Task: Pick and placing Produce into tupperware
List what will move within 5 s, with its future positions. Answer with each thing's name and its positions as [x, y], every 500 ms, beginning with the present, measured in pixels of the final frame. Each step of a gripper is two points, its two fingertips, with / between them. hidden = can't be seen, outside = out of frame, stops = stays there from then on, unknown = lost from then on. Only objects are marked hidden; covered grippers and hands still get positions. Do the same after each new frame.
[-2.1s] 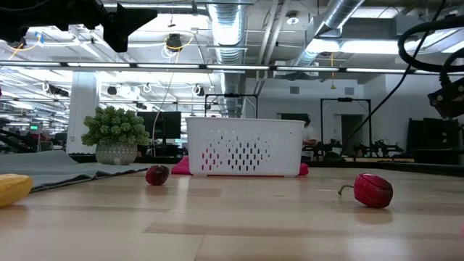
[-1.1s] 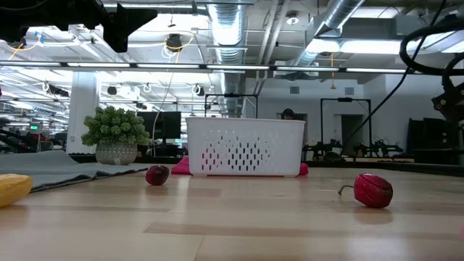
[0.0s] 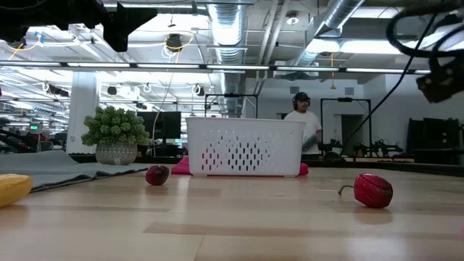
small red cherry: hidden hidden hidden hidden hidden hidden [454, 143] [351, 76] [327, 65] [338, 81] [341, 86]
robot's right gripper: outside outside outside outside outside outside [431, 142]/[431, 142] [333, 67]/[333, 67] [313, 55]/[313, 55] [329, 63]/[329, 63] [339, 86]/[339, 86]

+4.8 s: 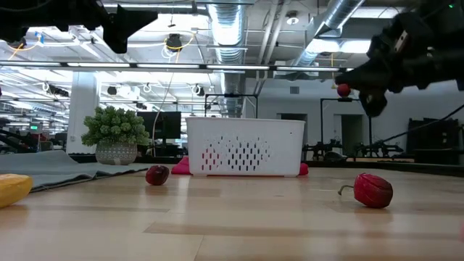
small red cherry: [344, 90] [339, 83] [334, 75] [335, 100] [326, 93] [276, 105] hidden hidden hidden hidden hidden
robot's left gripper: [156, 14]/outside [156, 14]/outside [157, 14]/outside [157, 17]/outside [157, 21]/outside [157, 22]/[152, 0] [157, 22]/outside [157, 21]/outside [157, 27]/[152, 3] [157, 27]/[152, 4] [157, 22]/outside
robot's right gripper: [336, 81]/[336, 81] [333, 66]/[333, 67] [331, 72]/[331, 72] [332, 91]/[332, 91] [321, 83]/[321, 83] [263, 89]/[263, 89] [231, 97]/[231, 97] [233, 99]/[234, 100] [277, 28]/[277, 29] [349, 46]/[347, 50] [337, 81]/[335, 82]

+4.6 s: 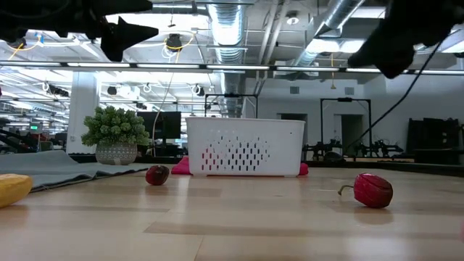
dark red cherry: [157, 175] [157, 175] [157, 175] [157, 175] [157, 175] [157, 175] [157, 175] [157, 175] [157, 175] [164, 175] [173, 175]
robot's left gripper: [157, 30]/[152, 8] [157, 24]/[147, 0] [157, 24]/[147, 1] [155, 67]/[151, 49] [146, 103]/[138, 87] [133, 161]/[115, 160] [152, 165]/[127, 172] [164, 162]/[138, 169] [163, 164]/[150, 168] [157, 172]/[147, 175] [164, 160]/[164, 160]
robot's right gripper: [351, 65]/[349, 68] [339, 72]/[336, 74] [344, 31]/[341, 35] [345, 42]/[344, 44] [346, 58]/[344, 59] [357, 51]/[354, 53] [358, 51]/[355, 53] stops

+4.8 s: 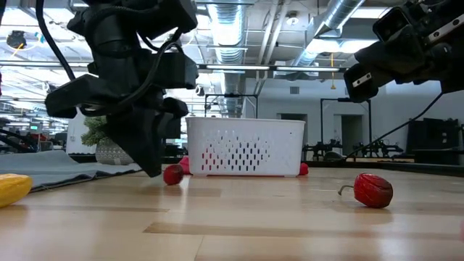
dark red cherry: [173, 175] hidden hidden hidden [153, 46] [169, 49] [193, 59] hidden hidden hidden hidden
robot's left gripper: [157, 172]/[157, 172] [183, 95]/[183, 95] [170, 7]/[170, 7] [148, 3]/[148, 3] [144, 57]/[144, 57] [158, 54]/[158, 54] [178, 62]/[178, 62] [202, 88]/[202, 88] [206, 116]/[207, 116] [229, 69]/[231, 68] outside
robot's right gripper: [359, 54]/[355, 56] [358, 55]/[356, 57] [346, 51]/[344, 52] [335, 60]/[333, 61] [335, 70]/[333, 72] [344, 54]/[341, 55] [336, 67]/[334, 68] [325, 78]/[324, 79] [325, 80]/[323, 81] [325, 78]/[323, 80] [348, 46]/[345, 48]

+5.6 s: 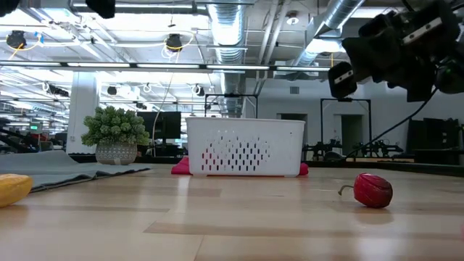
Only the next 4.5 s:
robot's left gripper: outside outside [106, 12]/[102, 8] [101, 20]/[97, 15] [104, 66]/[102, 60] [92, 83]/[91, 78] [102, 75]/[99, 70] [73, 97]/[71, 91] [37, 141]/[31, 132] [23, 144]/[17, 142]
robot's right gripper: [346, 42]/[343, 44] [346, 19]/[343, 22] [301, 41]/[299, 43] [260, 60]/[259, 61] [247, 81]/[246, 82] [253, 72]/[251, 74] [330, 40]/[328, 41] [360, 37]/[356, 39] [356, 42]/[354, 44] [356, 45]/[354, 46]

